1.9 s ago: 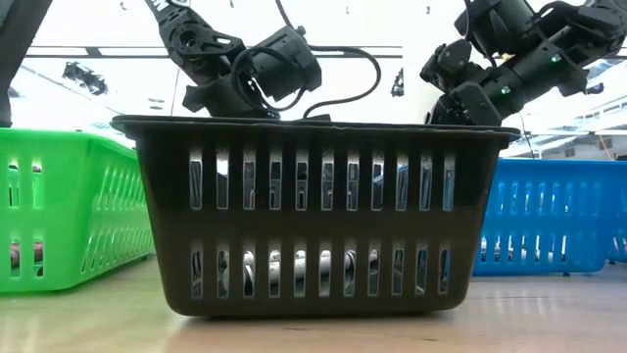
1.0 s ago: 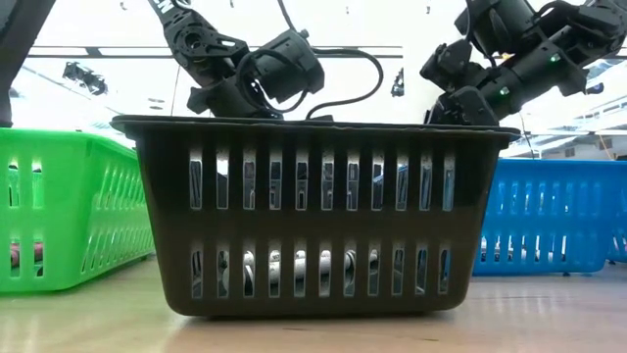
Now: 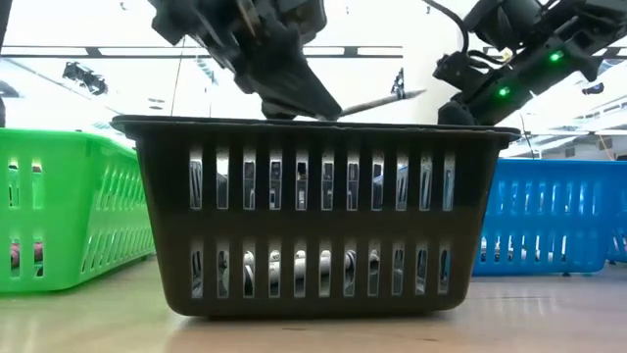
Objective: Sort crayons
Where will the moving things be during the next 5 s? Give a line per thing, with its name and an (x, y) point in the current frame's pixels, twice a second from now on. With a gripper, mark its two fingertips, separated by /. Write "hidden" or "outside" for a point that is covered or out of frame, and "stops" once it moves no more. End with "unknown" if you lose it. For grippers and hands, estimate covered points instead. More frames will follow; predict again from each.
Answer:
black plastic basket: (315, 214) (315, 214) (315, 214) (328, 214) stops
white crayon: (374, 104) (338, 119) hidden hidden hidden hidden hidden hidden hidden hidden hidden
robot's left gripper: (337, 118)/(336, 116) (263, 124)/(261, 120) (250, 173)/(248, 171) (273, 150)/(257, 139) (352, 99)/(344, 88) (345, 123)/(335, 118) (323, 123)/(313, 122) (302, 134)/(292, 135) (293, 123)/(282, 123) (291, 131)/(283, 128) (249, 130)/(240, 128)
robot's right gripper: (415, 153)/(420, 150) (412, 153)/(416, 152) (410, 153)/(414, 153) (413, 157)/(416, 157) (412, 152)/(414, 153) (419, 150)/(421, 150) (426, 153)/(427, 153) (430, 165)/(426, 164) (454, 181)/(441, 180) (388, 190)/(383, 191) (354, 209)/(355, 209)

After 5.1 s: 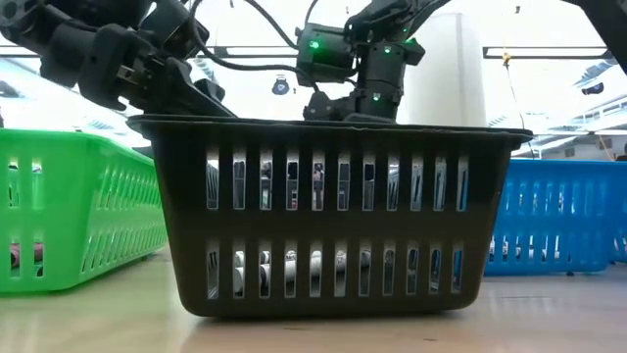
robot's right gripper: (356, 212)/(356, 212) (360, 232)/(359, 230) (360, 239)/(359, 236) (355, 242)/(355, 239) (356, 244)/(355, 240) (357, 243)/(356, 243) (357, 218)/(357, 218) (351, 186)/(351, 186) (331, 149)/(331, 150) (306, 84)/(305, 88) (291, 49)/(285, 62)

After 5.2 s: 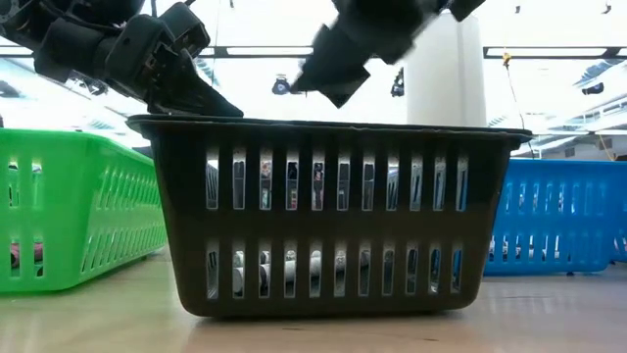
robot's left gripper: (247, 127)/(242, 117) (262, 112)/(263, 114) (262, 79)/(271, 75) (252, 138)/(263, 122) (271, 120)/(282, 99) (271, 90)/(284, 69) (217, 81)/(230, 70) (210, 81)/(222, 70) (204, 74)/(216, 62) (204, 71)/(216, 62) (261, 47)/(272, 28)
robot's right gripper: (303, 58)/(291, 80) (368, 121)/(361, 124) (401, 135)/(398, 145) (411, 118)/(409, 131) (433, 151)/(425, 161) (460, 211)/(443, 216) (465, 220)/(442, 224) (484, 247)/(458, 247) (472, 247)/(469, 247) (468, 213)/(464, 213) (446, 136)/(443, 137)

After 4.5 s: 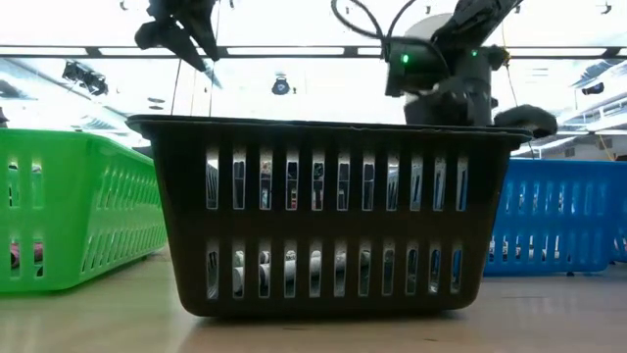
white crayon: hidden (398, 95) (376, 77) (344, 51) (334, 36) (334, 31) (336, 31) (331, 22) (322, 27) (307, 100) hidden
robot's left gripper: (204, 71)/(216, 62) (261, 47)/(272, 28) (315, 44)/(326, 16) (314, 45)/(325, 21) (328, 34)/(339, 8) (342, 30)/(348, 16) (345, 22)/(345, 20) (347, 19)/(347, 17) outside (368, 115)/(370, 108) (408, 100)/(426, 71)
robot's right gripper: (468, 213)/(464, 213) (446, 136)/(443, 137) (362, 74)/(362, 78) (351, 54)/(351, 58) (336, 36)/(337, 40) (337, 28)/(337, 32) (338, 31)/(338, 35) (342, 26)/(342, 40) (426, 59)/(425, 82) (418, 75)/(417, 92) (424, 37)/(418, 58)

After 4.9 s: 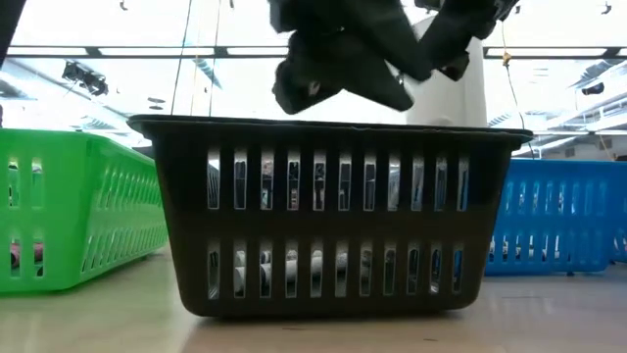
robot's left gripper: (401, 111)/(415, 88) (390, 32)/outside (323, 10)/outside (254, 26)/(254, 3) (220, 65)/(221, 44) (191, 79)/(190, 62) (186, 57)/(184, 46) (188, 85)/(189, 78) (172, 154)/(174, 152) stops
robot's right gripper: (420, 47)/(415, 67) (456, 25)/(450, 48) (478, 19)/(476, 42) (492, 34)/(493, 54) (504, 40)/(506, 59) (503, 47)/(505, 62) (481, 60)/(480, 74) (483, 65)/(482, 77) (479, 81)/(481, 84) stops

